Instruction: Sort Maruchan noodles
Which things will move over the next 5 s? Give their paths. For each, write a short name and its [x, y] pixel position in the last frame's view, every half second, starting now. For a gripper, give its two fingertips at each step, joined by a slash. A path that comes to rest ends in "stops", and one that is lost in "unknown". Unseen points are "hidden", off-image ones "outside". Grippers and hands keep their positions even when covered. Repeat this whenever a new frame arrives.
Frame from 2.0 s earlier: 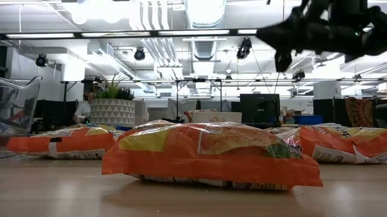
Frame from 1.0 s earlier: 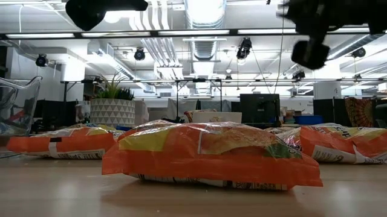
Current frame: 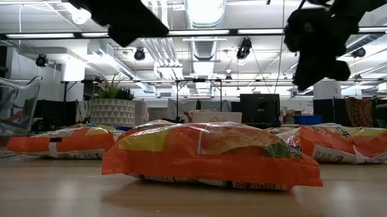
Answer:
orange Maruchan ramen packet: [168, 139] [168, 139] [168, 139] [168, 139] [174, 138] [178, 131] [179, 123] [181, 124] [187, 116] [225, 48] [348, 21]
robot's left gripper: [166, 35]/[166, 35] [154, 74]/[154, 74] [150, 100]/[150, 100] [147, 107]/[147, 107] [142, 126]/[142, 126] [146, 153]/[146, 153] [148, 151]/[148, 151] [151, 149]/[151, 149] [151, 119]/[151, 119] [160, 15]/[160, 15] outside
robot's right gripper: [296, 83]/[300, 87] [261, 97]/[270, 109] [243, 112]/[254, 127] [243, 106]/[253, 124] [224, 105]/[234, 125] [205, 120]/[216, 141] [176, 89]/[182, 113] [179, 102]/[186, 118] [185, 98]/[186, 99] [217, 26]/[217, 26] outside

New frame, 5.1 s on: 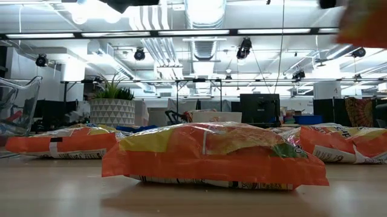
robot's right gripper: outside outside outside outside outside outside outside outside [316, 9]/[312, 11] [270, 24]/[268, 25] [245, 57]/[245, 58]

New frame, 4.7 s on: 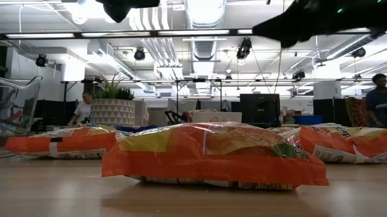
robot's left gripper: [158, 3]/[158, 3] [160, 6]/[160, 6] [163, 21]/[163, 21] [160, 6]/[160, 6] [158, 10]/[158, 10] [156, 17]/[156, 17] stops
robot's right gripper: [253, 30]/[253, 31] [243, 68]/[243, 69] [249, 93]/[250, 94] [265, 95]/[278, 98] [270, 114]/[284, 119] [275, 129]/[287, 137] [277, 133]/[281, 136] [273, 109]/[273, 109] [269, 85]/[269, 86] [269, 103]/[272, 104] [274, 110]/[288, 117]

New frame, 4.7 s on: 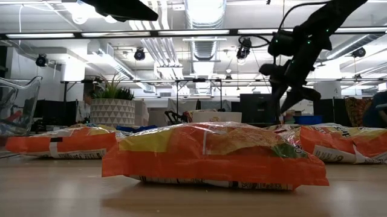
robot's left gripper: [156, 18]/[156, 18] [158, 22]/[158, 22] [160, 34]/[160, 34] [161, 31]/[161, 31] [161, 29]/[161, 29] [160, 30]/[160, 30] [160, 32]/[160, 32] [161, 29]/[161, 29] [161, 22]/[161, 22] outside outside
robot's right gripper: [272, 108]/[280, 112] [272, 113]/[286, 120] [267, 130]/[276, 137] [268, 120]/[268, 120] [269, 79]/[269, 79] [280, 92]/[280, 92] [273, 96]/[277, 98] [266, 92]/[277, 98] [265, 96]/[272, 105] [273, 115]/[279, 124] [273, 113]/[278, 118]

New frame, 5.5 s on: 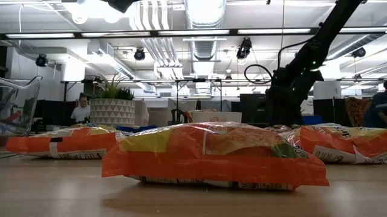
red and yellow ramen packet: [278, 132] [270, 115] [261, 98] [246, 88] [222, 92] [214, 112] [213, 116] stops
robot's left gripper: outside outside outside outside outside outside outside [146, 0]/[146, 0] [145, 5]/[145, 5] [162, 17]/[162, 17] [176, 20]/[176, 20]
robot's right gripper: [271, 126]/[276, 133] [270, 130]/[271, 131] [264, 100]/[264, 100] [243, 66]/[243, 66] [223, 77]/[223, 77] [210, 85]/[210, 85] [205, 63]/[205, 63] [224, 44]/[224, 44] [245, 83]/[245, 83] [240, 46]/[240, 46] [247, 25]/[247, 25]

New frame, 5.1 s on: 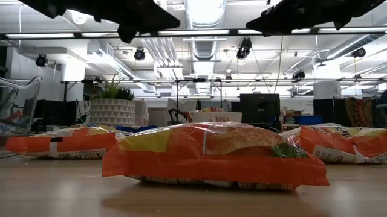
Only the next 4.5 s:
robot's left gripper: [177, 25]/[177, 25] [180, 54]/[184, 51] [183, 86]/[189, 86] [180, 92]/[185, 93] [177, 102]/[182, 104] [171, 128]/[175, 131] [189, 114]/[189, 114] [191, 96]/[191, 96] [166, 59]/[166, 59] [160, 77]/[160, 77]
robot's right gripper: [247, 25]/[247, 25] [253, 51]/[253, 51] [249, 33]/[249, 33] [251, 23]/[251, 23] [251, 27]/[251, 27] [252, 28]/[252, 28] [252, 29]/[252, 29] [253, 68]/[253, 68] [232, 96]/[232, 96] [211, 118]/[211, 118]

